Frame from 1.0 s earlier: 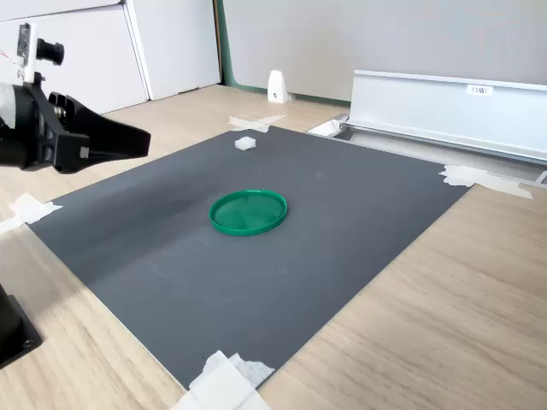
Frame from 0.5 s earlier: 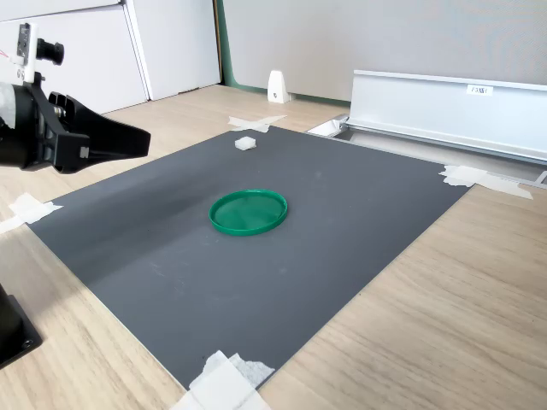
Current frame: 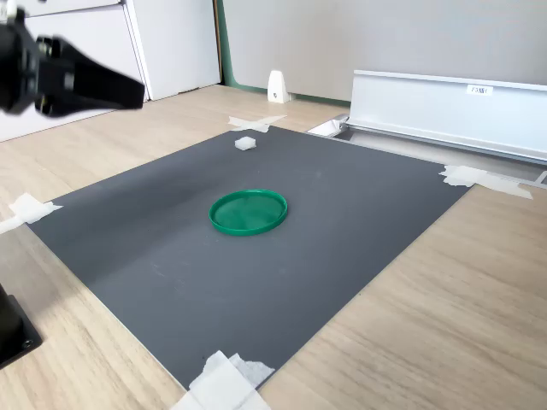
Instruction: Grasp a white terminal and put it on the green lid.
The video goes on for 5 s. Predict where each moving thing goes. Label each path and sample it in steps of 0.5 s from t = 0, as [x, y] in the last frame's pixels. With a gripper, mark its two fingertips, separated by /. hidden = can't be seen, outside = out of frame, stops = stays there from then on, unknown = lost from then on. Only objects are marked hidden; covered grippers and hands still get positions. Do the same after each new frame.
white terminal block: [245, 143] [245, 143] [245, 143] [245, 143] [245, 143] [245, 143] [245, 143] [245, 143] [245, 143] [245, 143] [241, 130]
gripper: [139, 94]/[139, 94] outside [289, 8]/[289, 8] [250, 40]/[250, 40] [237, 75]/[240, 73] [223, 84]/[258, 66] [219, 113]/[256, 95] [222, 137]/[257, 118] [228, 147]/[263, 129] [229, 150]/[261, 135] [235, 141]/[250, 134]

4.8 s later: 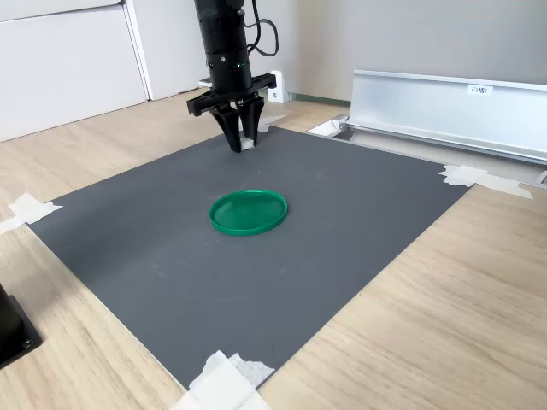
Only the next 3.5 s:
white terminal block: [245, 143] [236, 110] [232, 126] [239, 189] [244, 202] [243, 205] [242, 208] [241, 210]
gripper: [236, 147]/[250, 140] [225, 85]/[241, 77] [219, 135]/[242, 127] [234, 189]/[258, 180] [230, 210]/[255, 203] [220, 137]/[280, 108] outside [173, 9]/[173, 9]

